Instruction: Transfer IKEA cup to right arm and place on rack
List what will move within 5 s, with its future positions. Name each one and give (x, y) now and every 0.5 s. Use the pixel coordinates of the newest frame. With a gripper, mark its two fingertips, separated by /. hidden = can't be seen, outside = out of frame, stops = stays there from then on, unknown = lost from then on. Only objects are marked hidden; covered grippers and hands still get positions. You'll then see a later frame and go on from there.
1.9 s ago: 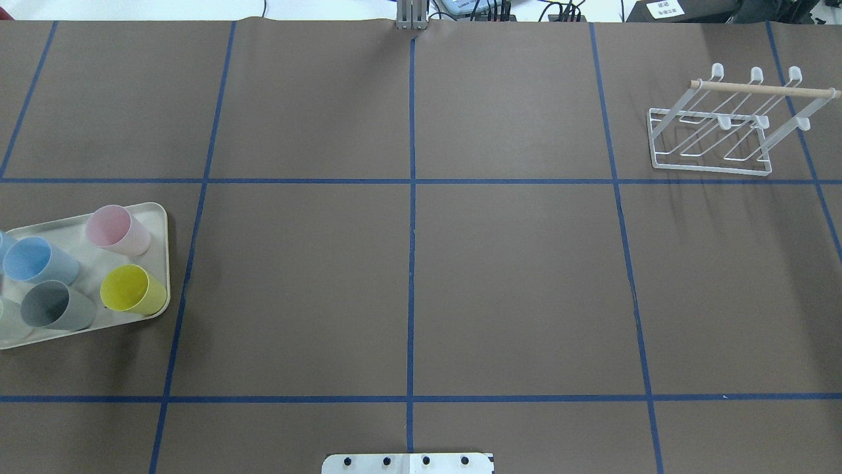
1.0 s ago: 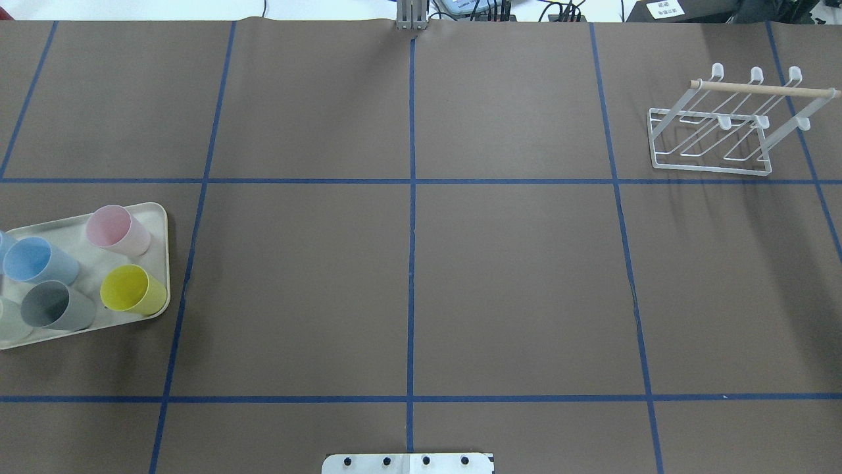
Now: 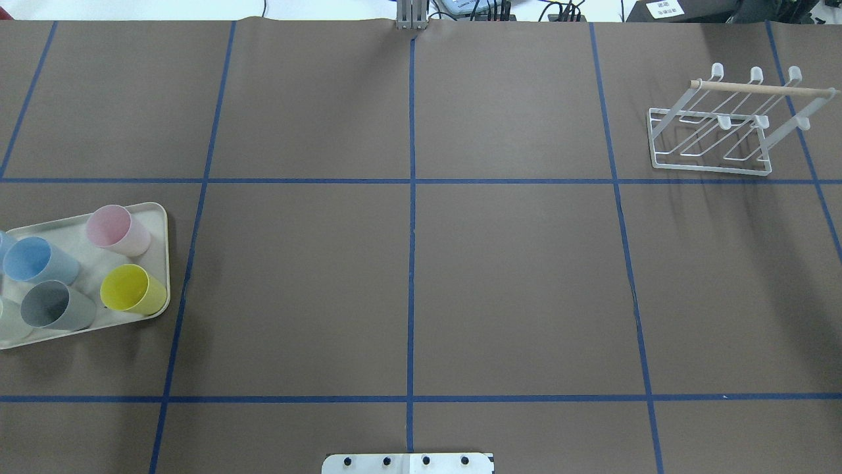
white cup: (9, 320) (9, 320) (9, 320) (9, 320) (9, 321) (5, 324) (1, 321) hidden hidden hidden (74, 90)
robot's left gripper: outside outside outside outside outside outside outside outside outside outside (44, 107)/(45, 105)
robot's right gripper: outside outside outside outside outside outside outside (802, 94)/outside (733, 75)/(782, 81) (641, 70)/(691, 79) (554, 63)/(599, 83)

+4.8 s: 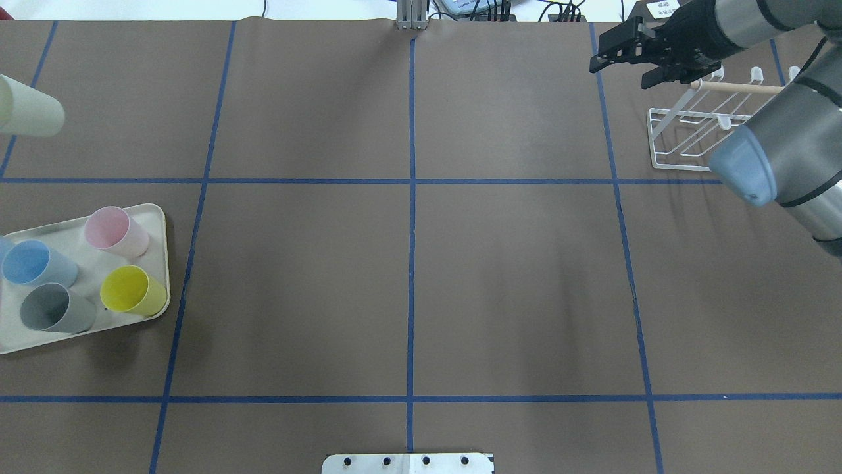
white cup: (26, 108) (143, 64) (257, 40) (301, 31) (339, 28) (360, 40) (381, 52) (399, 61) (400, 64) (400, 70) (457, 52)
robot's left gripper: outside (125, 86)/(125, 84) (253, 70)/(253, 68) (307, 62)/(306, 60) (347, 62)/(347, 60) (371, 76)/(370, 74) (388, 93)/(387, 91) (403, 93)/(402, 91) (407, 95)/(406, 92) (409, 103)/(404, 89) (397, 132)/(372, 69)
robot's right gripper: (589, 68)/(636, 83) (513, 42)/(555, 74) outside/(499, 49) outside/(459, 63) (412, 14)/(437, 79) (403, 19)/(428, 84) (401, 20)/(426, 85) (397, 26)/(422, 90) (395, 29)/(420, 91) (395, 37)/(415, 84) (417, 27)/(433, 74)

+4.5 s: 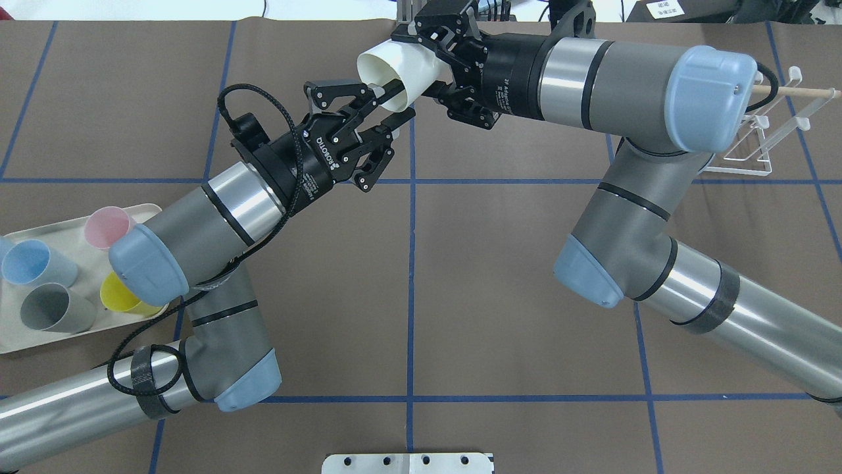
white cup: (400, 70) (458, 52) (515, 35) (599, 26) (687, 21) (732, 22) (775, 23) (817, 24) (810, 37) (816, 50) (813, 56)
robot's left gripper: (409, 103)/(404, 88) (397, 133)/(371, 69) (352, 141)/(334, 85) (263, 125)/(261, 75) (112, 87)/(128, 40) outside/(23, 81) outside/(11, 92) outside/(11, 93) outside/(9, 96) stops
robot's right gripper: (395, 37)/(415, 84) (417, 27)/(434, 74) (506, 2)/(523, 41) outside/(620, 14) outside/(717, 3) outside outside (807, 2)/outside (792, 26)/(835, 22) (797, 40)/(840, 37) (794, 48)/(837, 45)

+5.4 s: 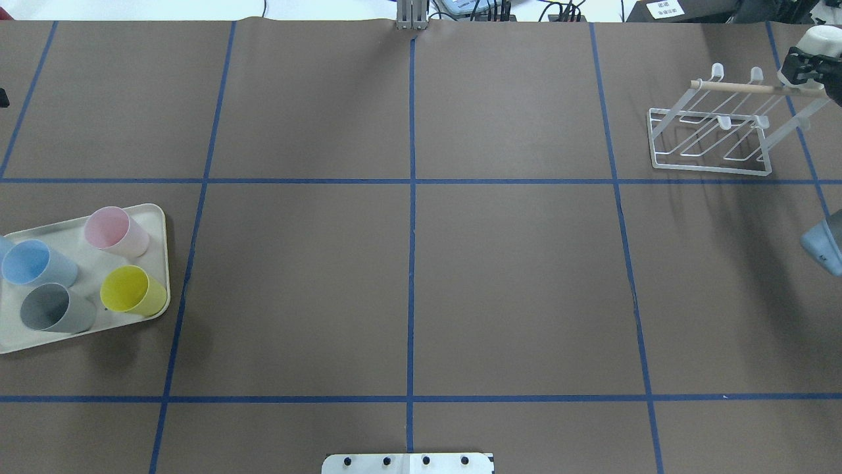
robot's right gripper: (791, 52)/(833, 48) (793, 51)/(836, 48) (813, 44)/outside (813, 38)/outside (803, 42)/outside (801, 45)/outside (795, 51)/(839, 49) (795, 54)/(838, 52) (794, 54)/(838, 52) (797, 55)/(840, 54) (795, 57)/outside

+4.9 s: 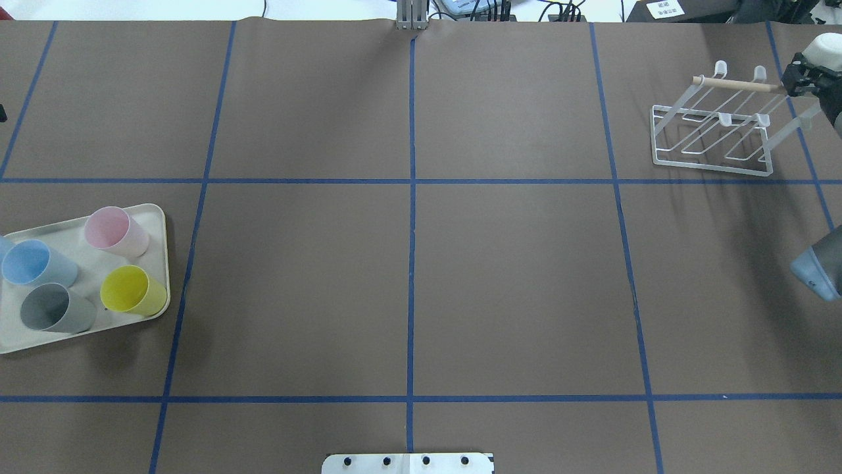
white cup: (816, 63) (789, 84) (784, 86) stops
robot's left gripper: outside/(5, 114) outside/(5, 115) outside/(8, 113) outside/(7, 118) outside outside outside outside outside/(11, 290) outside/(20, 289) outside/(38, 299)
robot's right gripper: (796, 57)/outside (793, 56)/outside (812, 26)/outside outside outside outside outside outside outside stops

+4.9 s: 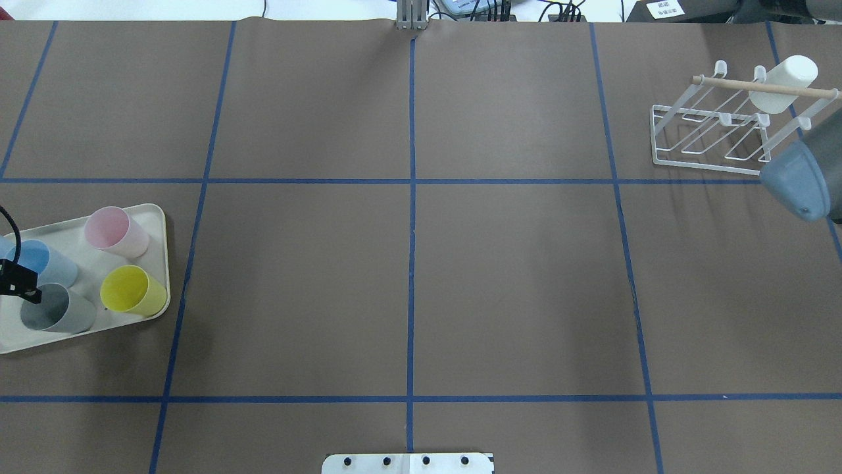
grey cup: (57, 309) (57, 309) (57, 309) (56, 310) (48, 316) (15, 319) (9, 327) (34, 268) (91, 181) (164, 127) (228, 92)
robot's left gripper: outside/(37, 298) outside/(44, 309) outside/(48, 317) (13, 326)/(42, 321) (23, 323)/(26, 322) outside outside outside (55, 194)/(58, 193) (148, 137)/(150, 136) (218, 112)/(220, 110)
robot's right gripper: outside outside outside outside outside outside outside outside/(734, 7) outside/(728, 17) (656, 2)/(695, 28) (583, 15)/(614, 54)

